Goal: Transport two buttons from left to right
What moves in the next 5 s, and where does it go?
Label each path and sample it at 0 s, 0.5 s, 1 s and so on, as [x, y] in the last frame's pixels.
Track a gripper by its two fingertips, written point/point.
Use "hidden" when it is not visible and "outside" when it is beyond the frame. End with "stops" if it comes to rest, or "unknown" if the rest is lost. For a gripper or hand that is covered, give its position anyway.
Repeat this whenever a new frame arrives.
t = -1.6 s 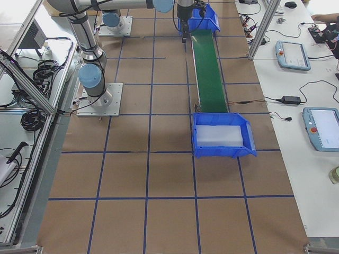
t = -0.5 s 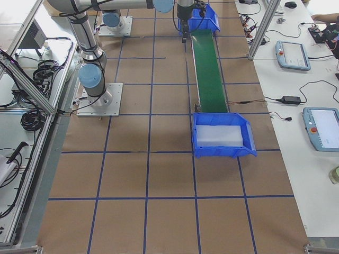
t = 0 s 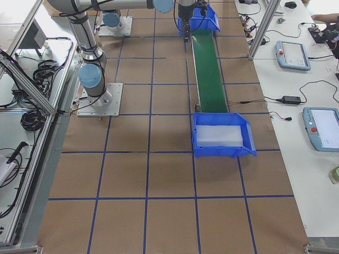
robot's left gripper: outside outside outside outside outside outside outside outside/[189, 2] [204, 5]/[195, 8] [209, 12]/[200, 16] [209, 18]/[200, 21]

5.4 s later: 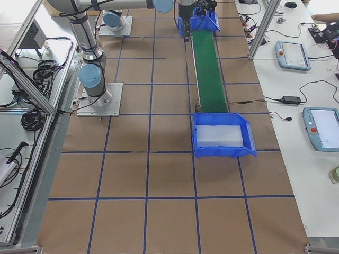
red push button: hidden hidden hidden hidden hidden hidden [204, 20] [204, 28] [204, 35] stops
robot's left gripper: [208, 19]/[199, 22] [207, 21]/[198, 24] [206, 22]/[198, 25] [205, 22]/[201, 23] [202, 10]/[199, 12] [201, 7]/[198, 9] [203, 20]/[200, 22] [205, 28]/[202, 30] [206, 28]/[200, 32] [210, 12]/[201, 18] [206, 4]/[198, 8]

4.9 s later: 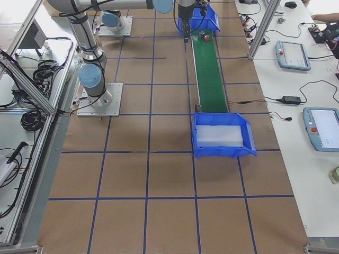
red push button: [204, 36] [205, 37] [205, 39] [205, 40] [205, 41] [206, 43] [206, 44] [206, 45] [206, 47] [207, 48] [207, 50]
robot's left gripper: [207, 4]/[199, 9] [203, 6]/[193, 9] [199, 11]/[188, 13] [199, 17]/[188, 18] [199, 21]/[189, 22] [198, 23]/[190, 24] [195, 24]/[193, 24] [195, 19]/[195, 19] [195, 17]/[193, 18] [198, 18]/[188, 20] [199, 22]/[188, 24]
robot's right gripper: [184, 33]/[186, 42] [184, 32]/[186, 42] [184, 33]/[186, 42] [184, 32]/[186, 42] [184, 33]/[186, 42] [184, 33]/[186, 42] [185, 32]/[187, 42] [190, 34]/[188, 44] [196, 41]/[189, 50] [197, 44]/[188, 51] [198, 45]/[189, 52]

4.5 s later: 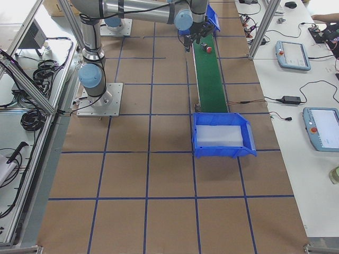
red push button: [207, 48] [207, 50] [207, 51] [207, 52] [207, 53] [208, 55] [208, 56] [209, 60] [211, 65] [212, 70] [209, 87]
robot's left gripper: [198, 18]/[188, 20] [199, 22]/[188, 24] [198, 23]/[189, 25] [197, 23]/[192, 24] [196, 16]/[192, 17] [196, 7]/[191, 9] [200, 10]/[195, 12] [202, 18]/[197, 20] [202, 26]/[197, 28] [202, 30]/[197, 31] [206, 24]/[195, 28]
robot's right gripper: [197, 44]/[188, 51] [198, 45]/[189, 52] [201, 46]/[193, 53] [207, 45]/[200, 52] [208, 46]/[201, 53] [207, 49]/[200, 55] [205, 53]/[202, 57] [206, 53]/[204, 56] [209, 58]/[208, 61] [208, 68]/[209, 71] [204, 84]/[206, 88]

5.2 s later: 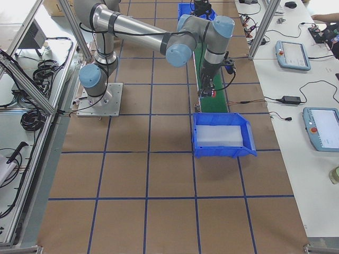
red push button: [208, 93] [205, 110] [202, 127] [203, 135] [207, 136] [212, 136] [216, 136] [220, 137] [224, 137] stops
yellow push button: hidden hidden [199, 36] [199, 37] [199, 38] [199, 39] [199, 40] [200, 41] [200, 42] stops
robot's left gripper: [207, 22]/[196, 27] [206, 9]/[196, 14] outside/[195, 7] outside outside outside outside outside outside outside outside
robot's right gripper: [202, 92]/[203, 97] [196, 117]/[197, 122] [198, 130]/[198, 135] [201, 133]/[201, 138] [205, 133]/[205, 138] [212, 133]/[213, 138] [218, 136]/[219, 141] [221, 137]/[222, 142] [224, 134]/[225, 139] stops

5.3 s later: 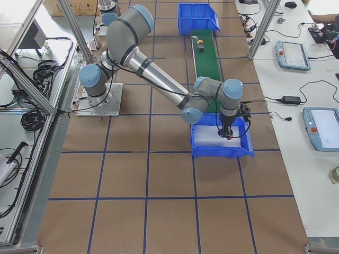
yellow push button: [200, 46] [200, 47] [201, 48] [201, 50] [201, 51] [201, 52] [201, 54] [202, 55] [202, 57] [202, 58] [203, 60]
robot's right gripper: [224, 132]/[226, 137] [224, 131]/[226, 138] [224, 131]/[226, 137] [222, 118]/[225, 127] [220, 89]/[226, 101] [220, 64]/[222, 75] [211, 54]/[215, 63] [194, 54]/[207, 60] [194, 62]/[207, 63] [198, 63]/[211, 63] [197, 62]/[210, 62]

